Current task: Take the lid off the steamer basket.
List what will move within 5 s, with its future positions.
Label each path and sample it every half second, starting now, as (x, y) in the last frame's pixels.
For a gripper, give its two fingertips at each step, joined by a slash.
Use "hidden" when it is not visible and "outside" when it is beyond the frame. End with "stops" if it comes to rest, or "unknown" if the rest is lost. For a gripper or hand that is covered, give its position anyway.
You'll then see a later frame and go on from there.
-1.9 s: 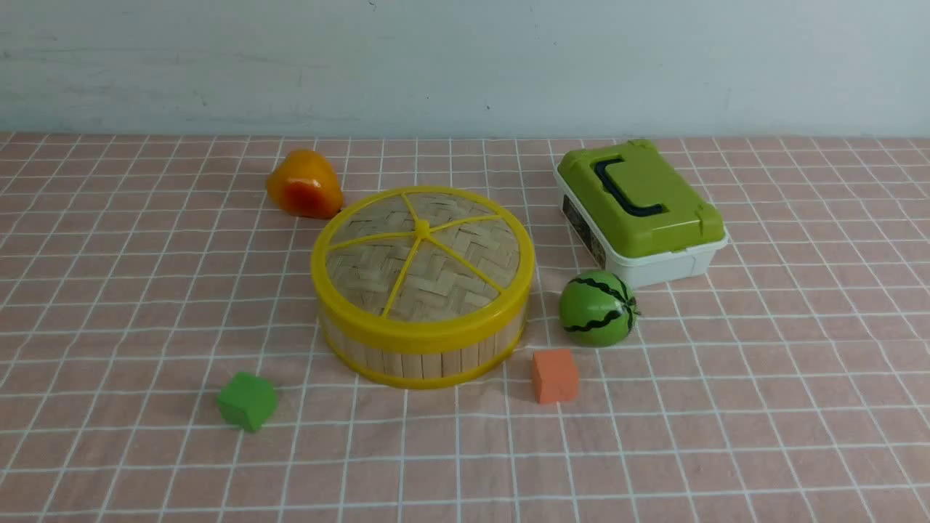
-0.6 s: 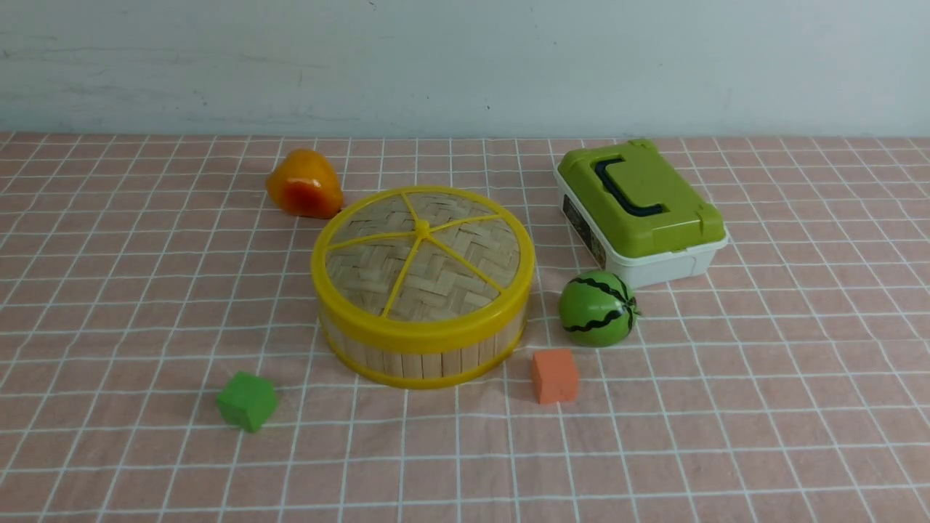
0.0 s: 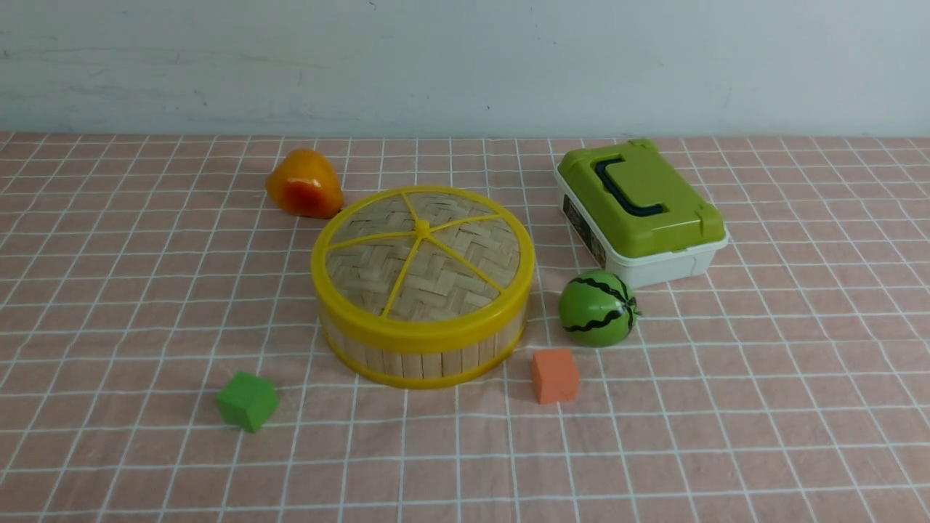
yellow-rimmed woven steamer lid: (423, 263) (423, 263) (423, 263) (423, 263) (423, 263) (423, 263) (423, 263) (423, 259) (235, 138) (164, 207) (169, 310)
robot's left gripper: outside outside (30, 185)/(30, 185) (352, 205)/(352, 205) (421, 197)/(422, 197) (415, 208)/(460, 219) (418, 223)/(441, 229) (421, 217)/(434, 219) (282, 35)/(299, 37) (109, 197)/(123, 195) (161, 278)/(185, 274)

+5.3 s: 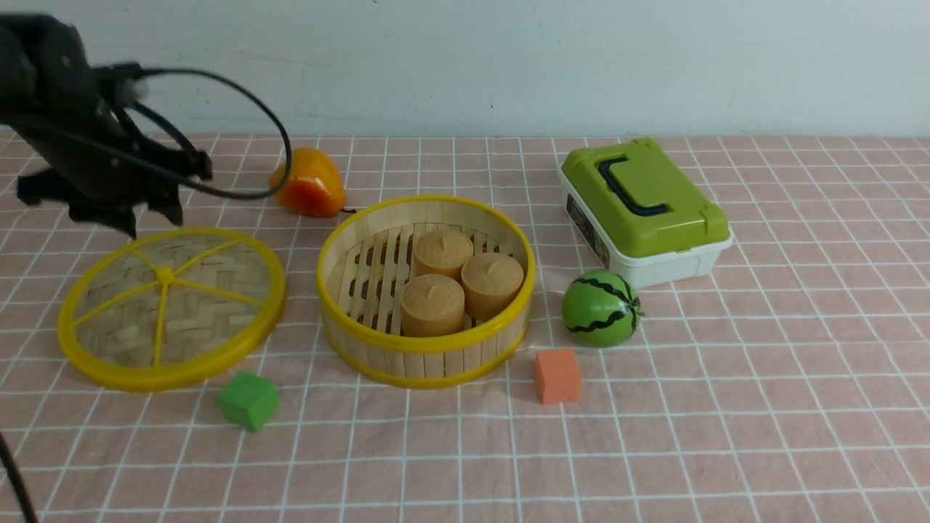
robot's left gripper: (134, 217)/(176, 211) outside (77, 349)/(77, 349) (26, 426)/(26, 426) outside outside stops

